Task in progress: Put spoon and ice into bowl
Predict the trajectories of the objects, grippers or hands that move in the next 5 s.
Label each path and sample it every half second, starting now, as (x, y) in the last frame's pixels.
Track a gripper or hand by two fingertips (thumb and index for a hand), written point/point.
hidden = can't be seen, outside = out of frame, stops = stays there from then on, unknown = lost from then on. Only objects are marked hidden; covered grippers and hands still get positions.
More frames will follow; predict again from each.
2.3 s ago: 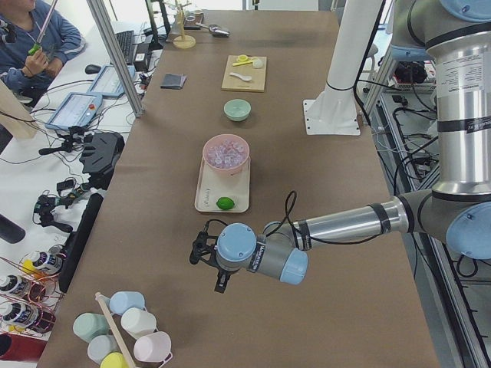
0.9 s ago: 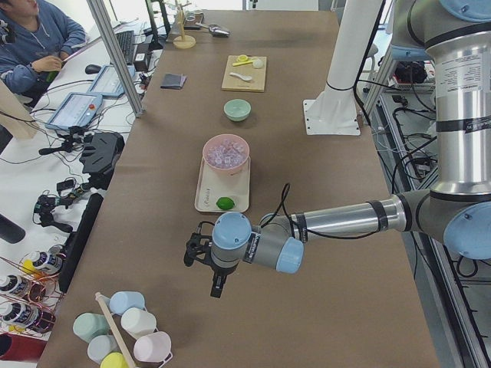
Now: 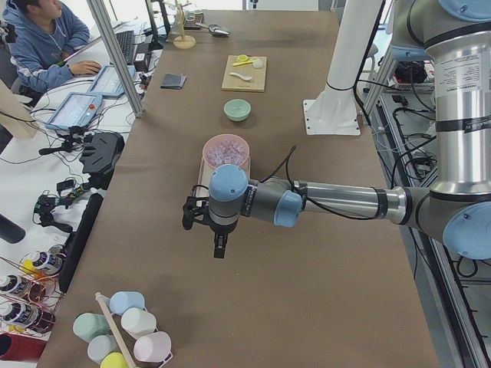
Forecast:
person's left-side hand: (93, 64)/(101, 67) (93, 64)/(101, 67) (68, 46)/(72, 46) (38, 24)/(39, 21) (23, 15)/(21, 10) (19, 15)/(15, 11) stops
robot's left gripper: (219, 253)/(222, 226) (219, 245)/(223, 218) (215, 219)/(218, 193) (212, 197)/(213, 173) (209, 171)/(209, 150) (210, 153)/(209, 135) (210, 149)/(209, 132) (211, 149)/(209, 131) (212, 149)/(210, 132) (212, 150)/(211, 133) (215, 153)/(214, 139)
robot's right gripper: (256, 8)/(253, 1) (255, 8)/(252, 2) (249, 11)/(248, 7) (244, 25)/(245, 21) (246, 46)/(248, 42) (246, 67)/(249, 63) (241, 74)/(243, 71) (236, 77)/(239, 74) (237, 76)/(238, 75) (236, 77)/(237, 76) (231, 82)/(232, 81)

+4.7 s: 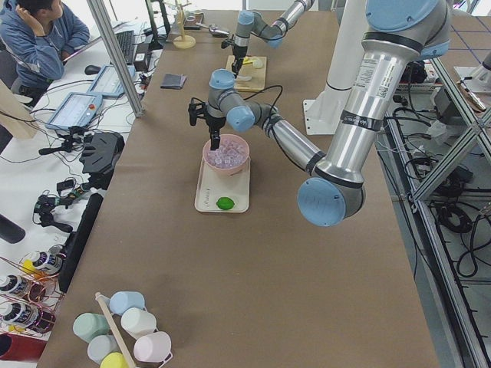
robot's left gripper: (213, 150)/(212, 134) (217, 155)/(216, 142) (220, 158)/(219, 146) (221, 159)/(221, 147) (223, 159)/(223, 148) (222, 158)/(222, 149) (222, 158)/(222, 151) (222, 155)/(222, 153) (221, 151)/(221, 151) (217, 153)/(218, 148) (212, 157)/(217, 148)
robot's right gripper: (234, 78)/(235, 77) (229, 86)/(230, 85) (225, 97)/(227, 97) (226, 102)/(228, 101) (223, 100)/(228, 98) (221, 89)/(230, 85) (223, 79)/(231, 75) (225, 77)/(233, 73) (227, 70)/(234, 66) (228, 65)/(236, 62) (230, 63)/(236, 59)

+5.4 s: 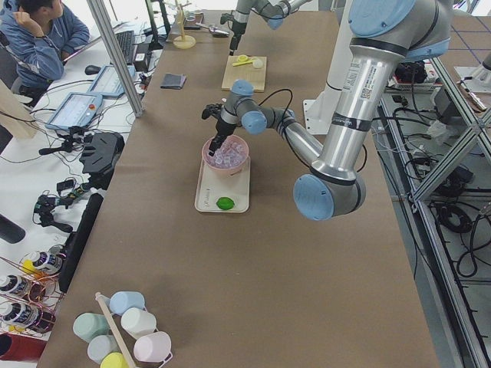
clear ice cube: (217, 153) (217, 153) (217, 153) (217, 153) (219, 148) (226, 130) (232, 111) (237, 105) (238, 107) (238, 113) (238, 113)
person's left-side hand: (19, 16)/(14, 13) (45, 18)/(42, 14) (81, 53)/(87, 54) (92, 64)/(101, 67) stops
robot's left gripper: (211, 155)/(218, 148) (216, 154)/(222, 148) (216, 155)/(222, 149) (216, 155)/(221, 150) (216, 152)/(219, 149) (214, 136)/(216, 133) (228, 113)/(230, 110) (239, 103)/(240, 100) (229, 108)/(234, 96) (207, 129)/(214, 117) (195, 183)/(206, 166)
robot's right gripper: (232, 55)/(235, 49) (232, 54)/(236, 48) (233, 53)/(236, 47) (233, 53)/(237, 47) (235, 51)/(238, 45) (236, 48)/(239, 42) (236, 43)/(239, 37) (236, 38)/(238, 32) (236, 37)/(238, 31) (240, 35)/(241, 29) (241, 24)/(241, 19)

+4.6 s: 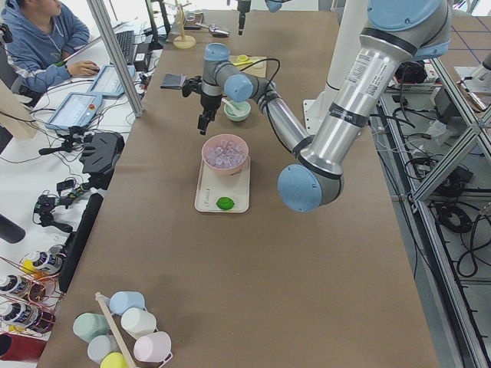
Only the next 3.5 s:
robot's left gripper: (203, 134)/(212, 122) (197, 191)/(208, 172) (218, 234)/(225, 210) (224, 243)/(231, 218) (231, 240)/(235, 213) (232, 250)/(236, 223) (232, 254)/(235, 227) (231, 257)/(235, 230)
robot's right gripper: (241, 34)/(241, 28) (241, 23)/(240, 18) (241, 17)/(240, 12) (242, 17)/(241, 12) (242, 17)/(242, 12) (243, 17)/(242, 12) (245, 16)/(244, 11) (245, 13)/(244, 7)

